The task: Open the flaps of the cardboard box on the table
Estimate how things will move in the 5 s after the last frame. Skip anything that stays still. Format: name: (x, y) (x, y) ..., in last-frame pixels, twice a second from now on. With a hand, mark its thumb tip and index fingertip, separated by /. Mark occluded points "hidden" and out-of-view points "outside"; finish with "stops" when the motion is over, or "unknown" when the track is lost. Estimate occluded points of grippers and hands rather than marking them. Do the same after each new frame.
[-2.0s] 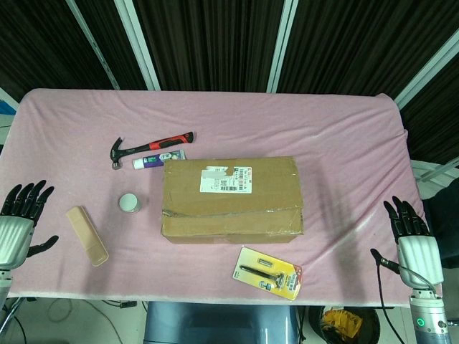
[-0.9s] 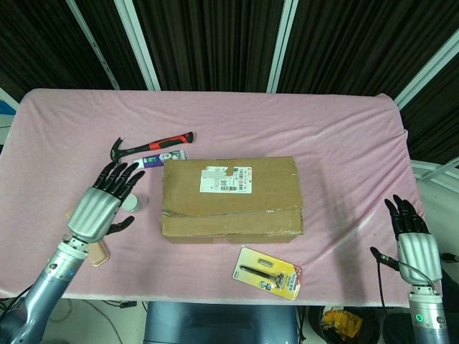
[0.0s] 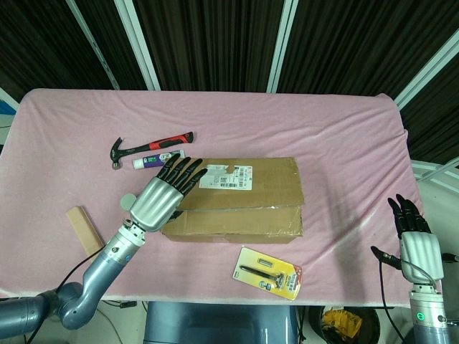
brown cardboard box: (232, 199) (232, 199) (232, 171) (232, 200) (232, 200) (232, 200) (232, 200) (232, 200) (227, 202) (216, 206) (213, 208)
left robot hand: (183, 210)/(207, 170) (191, 163)/(214, 125) (180, 115)/(197, 73) (120, 139)/(135, 95) (60, 215)/(47, 163) (58, 227)/(46, 177) (57, 224)/(43, 174) (60, 225)/(46, 175) (61, 226)/(48, 176) stops
right robot hand: (372, 247)/(389, 199) (372, 247)/(390, 199) (372, 246)/(392, 198) (372, 243)/(391, 193) (345, 204)/(338, 168) (290, 173)/(273, 150) (267, 166)/(254, 148) (266, 172)/(253, 160) (257, 174)/(243, 161) (239, 193)/(230, 164) (230, 220)/(227, 171)

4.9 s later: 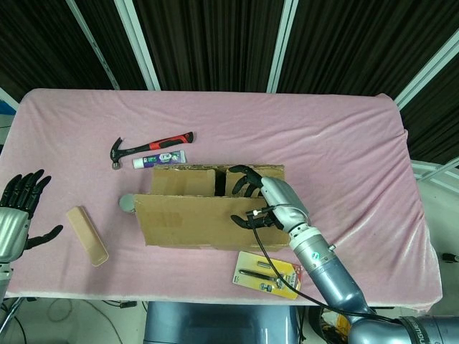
brown cardboard box: (214, 208) (210, 211) (213, 209) (213, 242) (214, 226) (214, 226) (214, 226) (214, 226) (214, 225) (213, 223) (209, 221)
left robot hand: (62, 226)/(50, 177) (62, 227)/(51, 178) (62, 226)/(51, 178) (62, 226)/(52, 177) (74, 223)/(70, 174) (124, 214)/(143, 176) (189, 211)/(217, 197) (204, 221)/(229, 211) (205, 220)/(229, 210) (187, 204)/(213, 191) (147, 190)/(172, 176)
right robot hand: (232, 216)/(229, 169) (224, 233)/(216, 181) (217, 264)/(199, 209) (220, 287)/(196, 232) (262, 266)/(246, 212) (346, 233)/(357, 181) (354, 240)/(367, 191) (351, 240)/(362, 192) stops

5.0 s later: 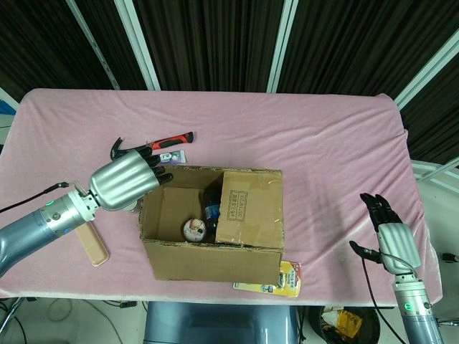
brown cardboard box: (209, 221) (191, 220) (202, 223) stops
left robot hand: (147, 190)/(172, 176) (83, 190)/(110, 171) (51, 196)/(65, 158) (47, 224)/(31, 173) (49, 224)/(33, 177) (50, 223)/(34, 176) stops
right robot hand: (351, 242)/(361, 195) (350, 244)/(360, 196) (344, 236)/(351, 191) (299, 216)/(280, 184) (235, 205)/(217, 190) (222, 218)/(206, 202) (218, 228)/(203, 212) (224, 231)/(211, 217) (232, 230)/(217, 210) (246, 226)/(230, 197) (265, 221)/(248, 193)

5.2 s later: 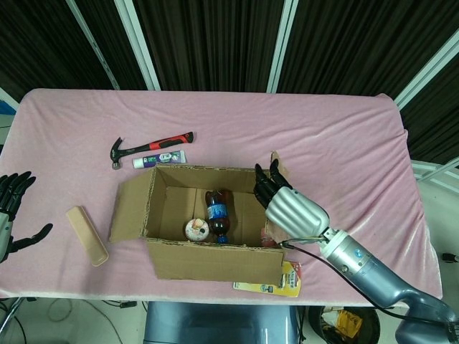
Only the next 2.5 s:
brown cardboard box: (204, 221) (205, 221) (214, 220) (223, 221) (221, 222) (211, 224)
right robot hand: (273, 219)/(255, 191) (291, 214)/(273, 184) (317, 206)/(293, 174) (340, 203)/(316, 170) (363, 209)/(343, 171) (388, 220)/(372, 172)

